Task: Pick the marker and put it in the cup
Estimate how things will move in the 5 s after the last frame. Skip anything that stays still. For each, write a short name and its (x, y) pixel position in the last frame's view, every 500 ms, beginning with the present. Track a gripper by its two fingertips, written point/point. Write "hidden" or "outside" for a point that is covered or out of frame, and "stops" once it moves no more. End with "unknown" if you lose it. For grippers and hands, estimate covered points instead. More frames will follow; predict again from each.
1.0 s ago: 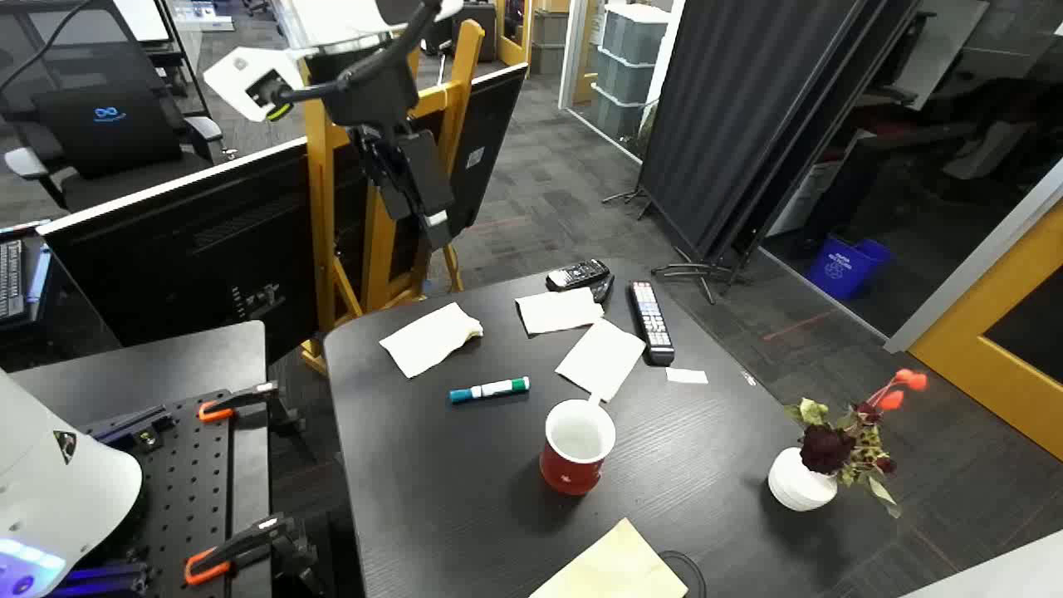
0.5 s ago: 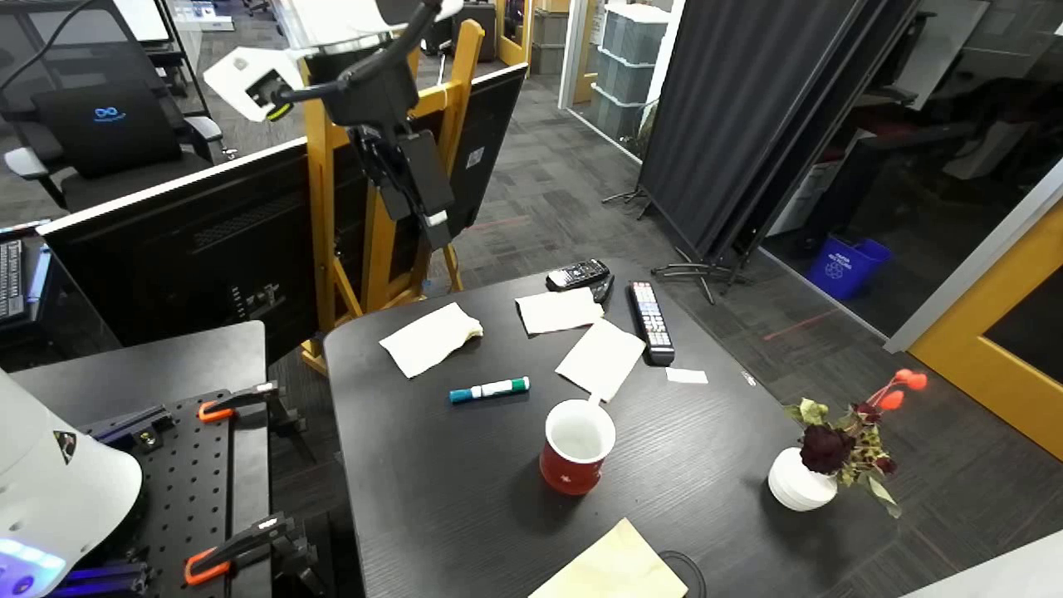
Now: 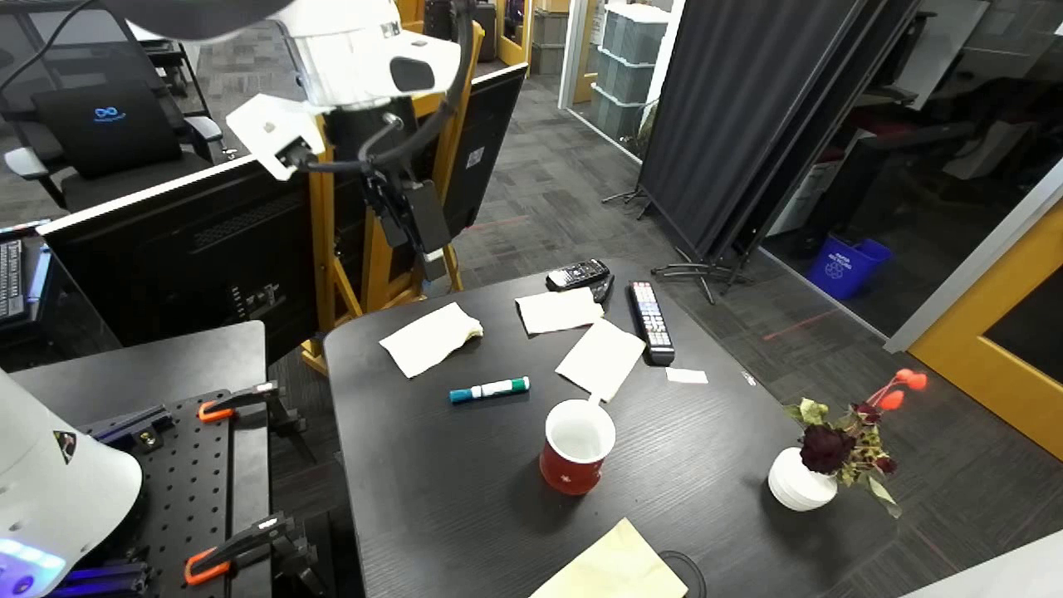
white marker with green cap and blue end: (490, 390) (490, 390) (490, 390) (490, 390) (490, 390) (490, 390) (490, 390) (490, 390) (490, 390) (499, 380) (533, 344)
gripper: (438, 273)/(401, 243) (458, 308)/(435, 272) (483, 346)/(465, 308) (506, 372)/(492, 332) (507, 386)/(496, 345) (518, 391)/(507, 349) (519, 398)/(508, 356) (514, 404)/(504, 363) (509, 398)/(505, 380) (515, 386)/(512, 377) (558, 344)/(553, 335)

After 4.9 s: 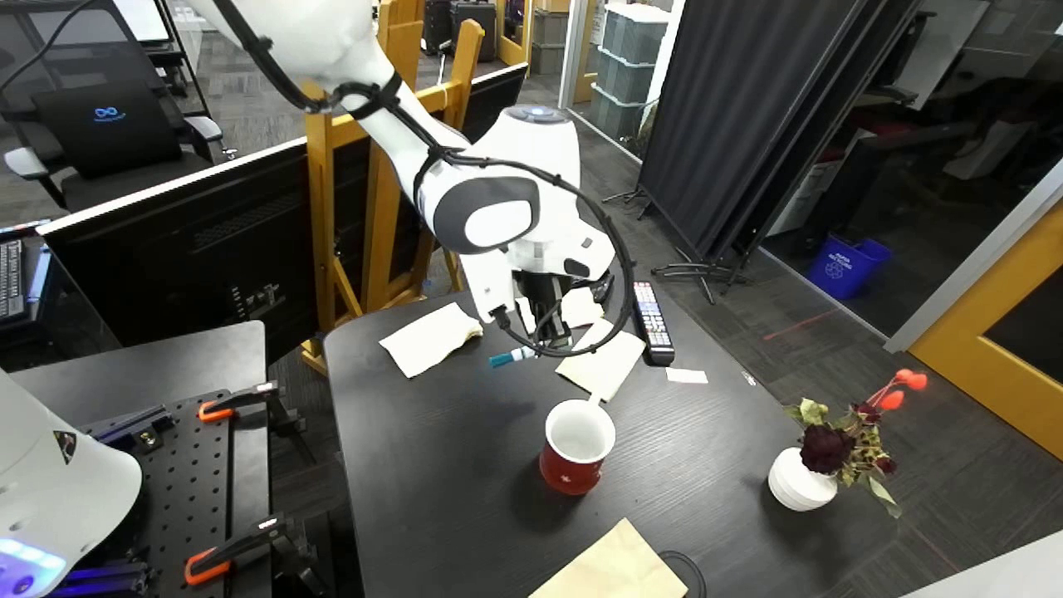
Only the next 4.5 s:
white marker with green cap and blue end: (530, 350) (552, 308) (565, 314) (599, 332) (612, 347) (625, 368) (624, 384) (619, 398) (611, 414) (581, 444)
gripper: (551, 351)/(547, 342) (572, 300)/(566, 293) (585, 310)/(580, 303) (628, 328)/(625, 320) (630, 342)/(632, 335) (638, 362)/(643, 356) (638, 385)/(644, 379) (633, 402)/(639, 396) (624, 410)/(630, 404) (615, 413)/(627, 400)

